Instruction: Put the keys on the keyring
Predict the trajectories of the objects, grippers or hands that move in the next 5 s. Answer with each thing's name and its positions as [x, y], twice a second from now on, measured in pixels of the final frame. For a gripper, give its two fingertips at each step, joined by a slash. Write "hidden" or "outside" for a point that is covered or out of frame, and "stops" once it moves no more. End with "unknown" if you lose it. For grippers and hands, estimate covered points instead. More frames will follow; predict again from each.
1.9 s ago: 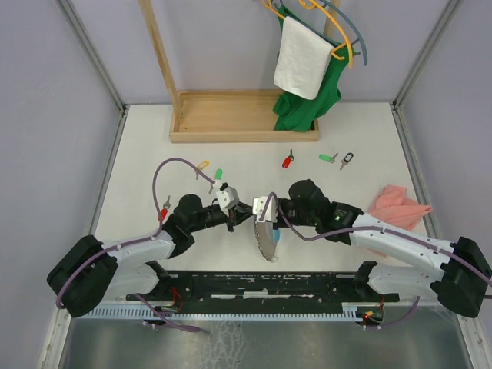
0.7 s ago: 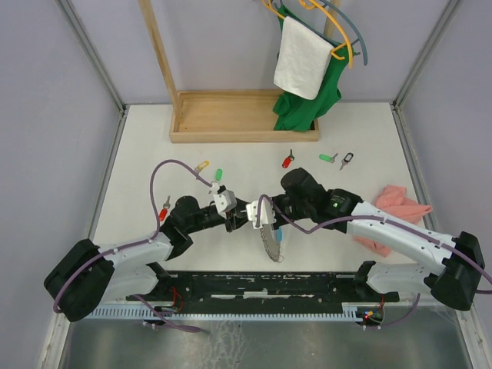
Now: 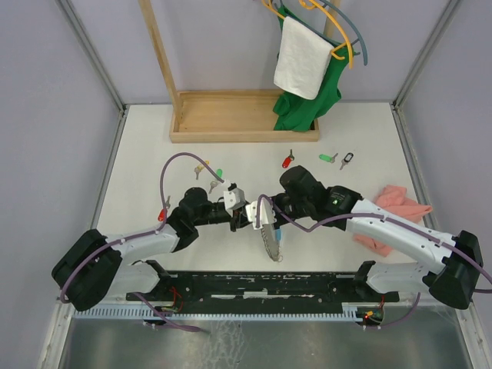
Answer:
large keyring with blue handle: [270, 239] [271, 240] [271, 241] [272, 242] [267, 237] [263, 232] [260, 231] [260, 230] [259, 229] [266, 234] [261, 235]
robot's right gripper: [264, 212]/[264, 212] [267, 212]/[267, 212] [267, 214]/[267, 214] [264, 219]/[264, 219] [273, 215]/[273, 206] [265, 215]/[267, 203] [262, 219]/[262, 211] stops

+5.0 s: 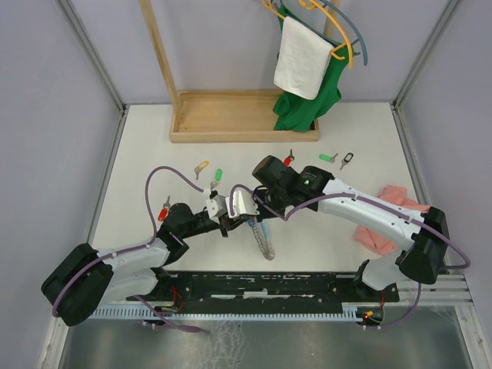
robot's left gripper: [255, 214]/[255, 214] [254, 215]/[254, 215] [254, 212]/[254, 212] [254, 211]/[254, 211] [251, 210]/[253, 216] [237, 199]/[243, 205] [226, 211]/[232, 213] [226, 221]/[230, 221] [233, 226]/[234, 226] stops
robot's right gripper: [260, 213]/[260, 213] [257, 221]/[257, 221] [258, 217]/[258, 217] [258, 216]/[258, 216] [259, 207]/[259, 207] [258, 215]/[257, 210] [246, 223]/[253, 216] [241, 226]/[249, 223] [242, 227]/[246, 225] [242, 226]/[244, 225] [237, 226]/[241, 225]

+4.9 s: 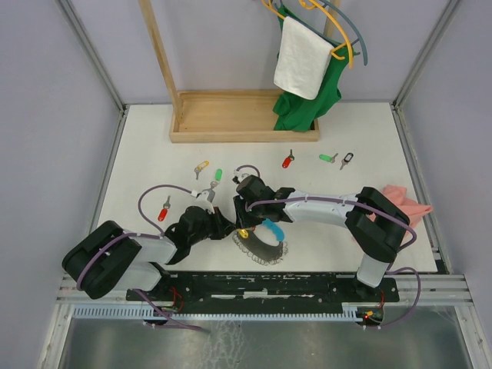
robot's left gripper: [236, 226]/[236, 226] [236, 226]/[236, 226] [236, 226]/[236, 226] [235, 220]/[236, 220] [234, 217]/[239, 218] [242, 212]/[246, 215] [248, 202]/[252, 208] [257, 203]/[258, 208] [257, 209]/[258, 214] [258, 212]/[259, 218] [255, 211]/[256, 219]
robot's right gripper: [237, 226]/[242, 224] [236, 228]/[242, 226] [237, 229]/[240, 228] [244, 227]/[244, 227] [256, 213]/[256, 213] [258, 212]/[258, 212] stops

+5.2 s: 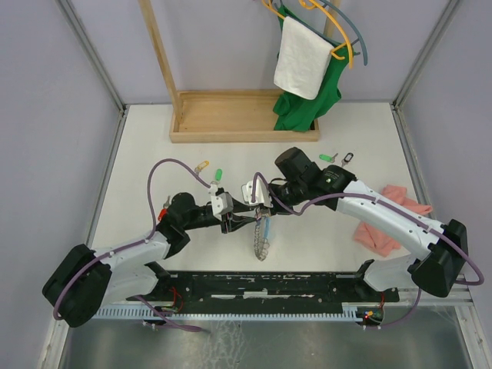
large keyring with blue handle: [261, 234] [261, 234] [261, 233] [261, 232] [261, 233] [263, 232] [262, 232] [260, 228] [261, 221] [266, 217] [273, 216]
robot's left gripper: [254, 210]/[256, 219] [257, 215]/[258, 220] [259, 225]/[259, 229] [256, 210]/[257, 218] [260, 205]/[261, 213] [264, 212]/[264, 213] [264, 211]/[264, 211] [261, 211]/[261, 211] [256, 200]/[256, 200] [254, 187]/[254, 187] [260, 198]/[260, 198]
robot's right gripper: [262, 211]/[262, 211] [262, 211]/[262, 211] [262, 210]/[262, 210] [263, 210]/[263, 210] [263, 211]/[263, 211] [263, 211]/[263, 211] [272, 212]/[272, 212] [265, 220]/[265, 216] [271, 216]/[277, 200] [273, 212]/[289, 198] [274, 215]/[291, 203]

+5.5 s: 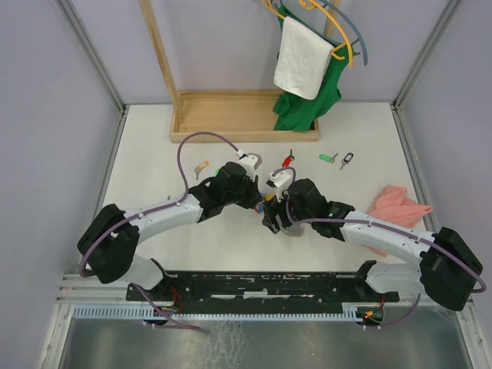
large keyring with blue handle: [279, 216] [278, 216] [275, 218] [274, 221] [275, 222] [275, 220] [275, 221] [275, 223] [275, 223] [275, 224] [268, 221]
robot's left gripper: [261, 198]/[261, 198] [262, 195]/[262, 195] [260, 193]/[260, 193] [248, 197]/[255, 199] [258, 204]/[266, 210] [259, 204]/[264, 207] [255, 196]/[260, 198] [256, 199]/[261, 202] [258, 203]/[260, 204] [260, 206]/[260, 206] [252, 207]/[252, 207]
robot's right gripper: [263, 221]/[277, 208] [265, 222]/[277, 211] [270, 216]/[272, 214] [270, 222]/[272, 219] [269, 222]/[271, 220] [269, 221]/[271, 219] [269, 223]/[271, 221] [268, 224]/[270, 221] [268, 224]/[270, 221] [269, 225]/[270, 222] [266, 219]/[273, 208]

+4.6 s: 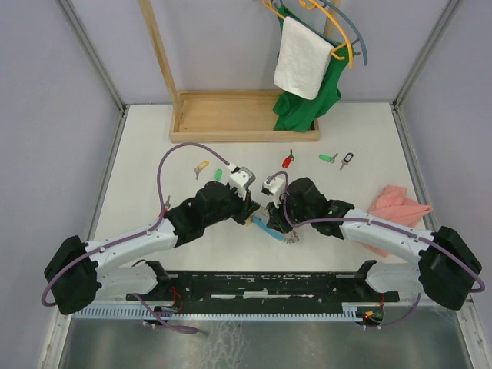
large keyring with blue handle: [274, 224] [267, 221] [260, 223] [256, 234] [252, 234] [253, 238] [258, 242] [261, 245] [260, 244] stops
robot's left gripper: [259, 206]/[259, 206] [250, 205]/[250, 205] [256, 209]/[256, 209] [258, 214]/[258, 214] [258, 213]/[258, 213] [256, 212]/[257, 217] [256, 213]/[257, 219] [258, 214]/[259, 220] [259, 215]/[260, 221] [261, 219]/[261, 219] [258, 217]/[258, 217]
robot's right gripper: [268, 224]/[269, 221] [268, 216]/[276, 204] [267, 213]/[271, 201] [259, 218]/[259, 210] [256, 215]/[256, 215] [259, 217]/[259, 217] [263, 219]/[263, 219] [266, 222]/[266, 222] [264, 220]/[264, 220] [263, 220]/[263, 220] [267, 224]/[267, 219]

